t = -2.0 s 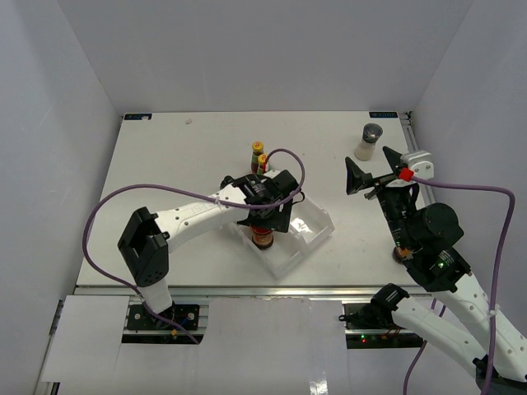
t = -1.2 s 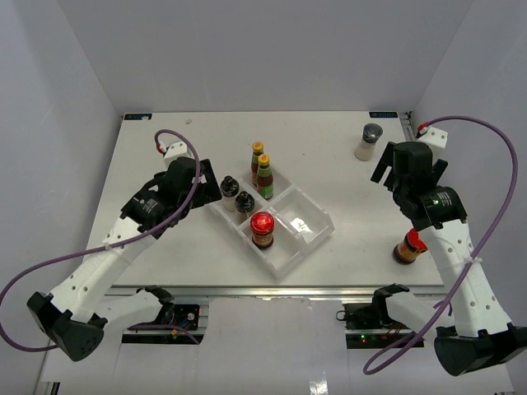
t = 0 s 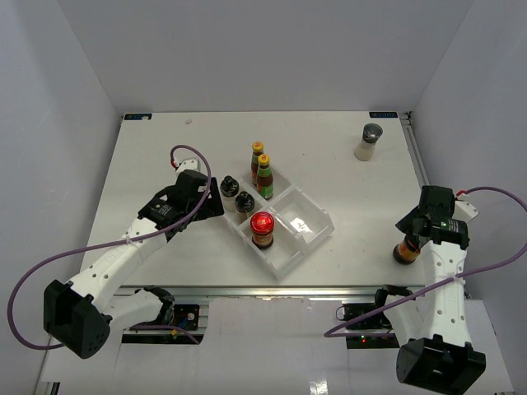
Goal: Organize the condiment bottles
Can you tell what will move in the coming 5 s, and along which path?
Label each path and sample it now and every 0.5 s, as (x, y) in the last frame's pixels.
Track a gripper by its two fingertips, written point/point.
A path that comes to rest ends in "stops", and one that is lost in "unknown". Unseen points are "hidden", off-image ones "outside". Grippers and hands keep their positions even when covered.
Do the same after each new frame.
red-lidded sauce jar: (409, 247) (409, 247) (409, 247) (402, 240) (384, 220) (338, 205) (297, 227) (283, 235) (282, 238) stops
robot's right gripper: (409, 233)/(432, 256) (405, 227)/(428, 250) (405, 230)/(426, 252) (406, 231)/(425, 247) (391, 202)/(415, 210) (326, 199)/(349, 195) (287, 226)/(308, 214) (276, 234)/(295, 223) (274, 239)/(293, 227) (269, 240)/(290, 227) (278, 200)/(307, 189)

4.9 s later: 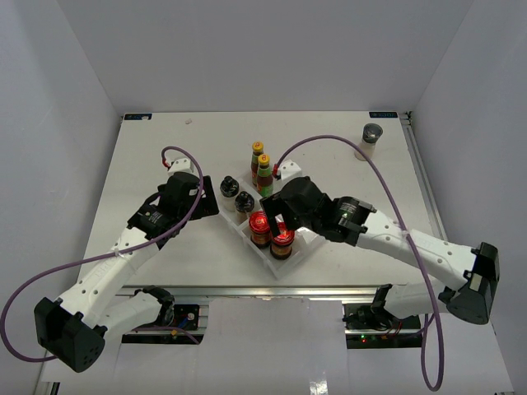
white shaker with gray cap: (368, 142) (368, 142) (368, 142) (368, 142) (368, 142) (370, 142) (371, 143) (368, 149) (321, 156) (309, 201) (302, 210)
robot's left gripper: (186, 206)/(214, 202) (195, 195)/(223, 193) (196, 195)/(223, 195) (194, 195)/(222, 195) (192, 193)/(220, 193) (191, 192)/(219, 192) (191, 192)/(219, 192) (191, 191)/(219, 190) stops
robot's right gripper: (269, 220)/(296, 206) (347, 119)/(379, 124) (359, 125)/(385, 130) (362, 129)/(387, 133) (360, 128)/(384, 131) (365, 130)/(383, 132) (366, 135)/(384, 137) (361, 142)/(380, 142) (313, 154)/(333, 148) (300, 198)/(318, 189) (291, 205)/(308, 196)

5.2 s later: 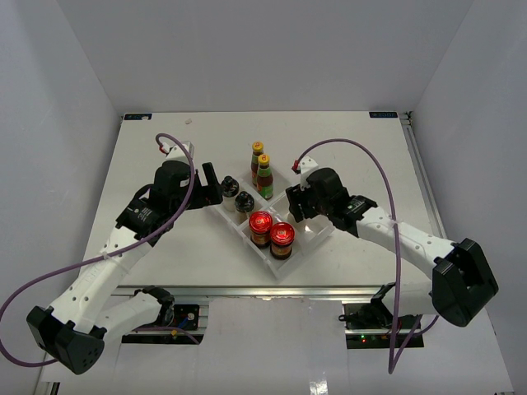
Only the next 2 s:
robot's left gripper: (194, 192)/(222, 189) (194, 192)/(222, 188) (197, 181)/(225, 178) (200, 175)/(227, 175) (200, 176)/(227, 176)
robot's right gripper: (290, 208)/(307, 199) (285, 204)/(308, 191) (297, 175)/(325, 167) (317, 173)/(347, 168) (327, 172)/(358, 168)

